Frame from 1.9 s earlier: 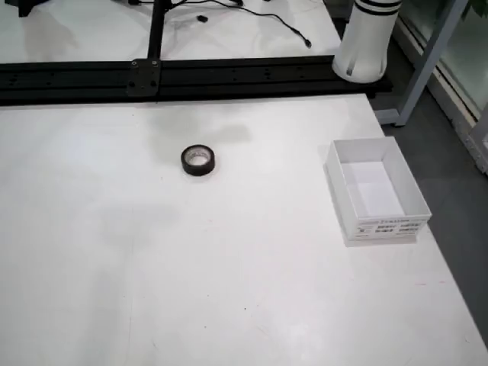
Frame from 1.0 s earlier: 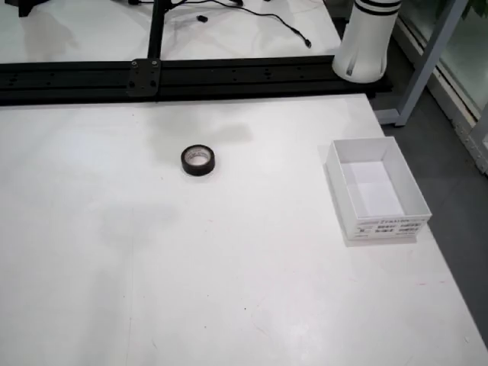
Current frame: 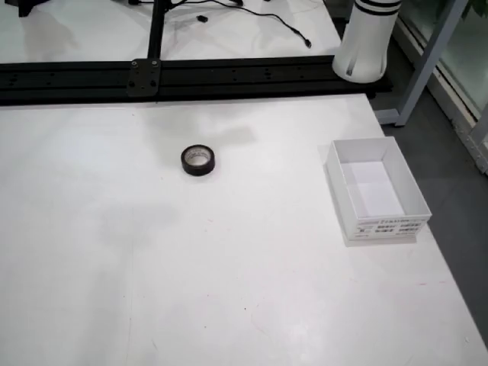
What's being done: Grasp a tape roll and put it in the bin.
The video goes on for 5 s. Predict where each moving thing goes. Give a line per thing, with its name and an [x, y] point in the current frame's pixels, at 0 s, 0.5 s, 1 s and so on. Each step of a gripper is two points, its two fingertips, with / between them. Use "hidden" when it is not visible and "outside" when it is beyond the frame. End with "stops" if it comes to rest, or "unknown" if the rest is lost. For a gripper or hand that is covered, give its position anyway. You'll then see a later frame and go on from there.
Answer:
orange gripper: outside outside [201, 36]/[210, 40] [200, 64]/[209, 70] [199, 97]/[207, 103] [197, 122]/[205, 128] [197, 142]/[204, 149] [196, 158]/[203, 164] [198, 164]/[205, 171] [200, 171]/[207, 178] [198, 166]/[204, 173]

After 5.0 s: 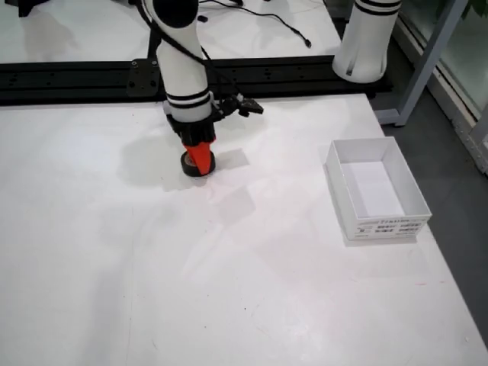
black tape roll: [198, 162] [212, 140] [261, 119] [315, 116] [365, 125] [375, 150] [372, 171] [369, 190] stops
orange gripper: [198, 166]/[204, 173] [214, 142]/[221, 148] [266, 117]/[276, 125] [321, 114]/[333, 121] [373, 124]/[387, 130] [384, 152]/[397, 156] [380, 172]/[393, 177] [353, 170]/[386, 181] [377, 179]/[382, 179] [390, 146]/[395, 146] [350, 71]/[354, 72]

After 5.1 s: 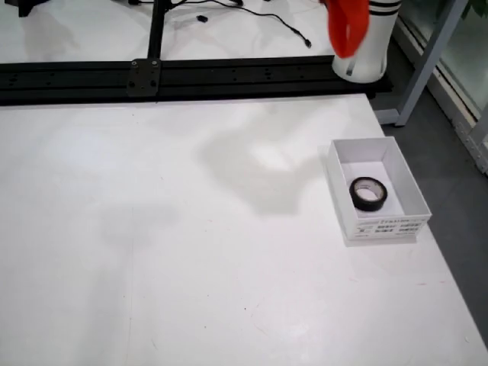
orange gripper: [342, 56]/[346, 57] [267, 1]/[270, 2] outside outside outside outside outside outside outside outside outside

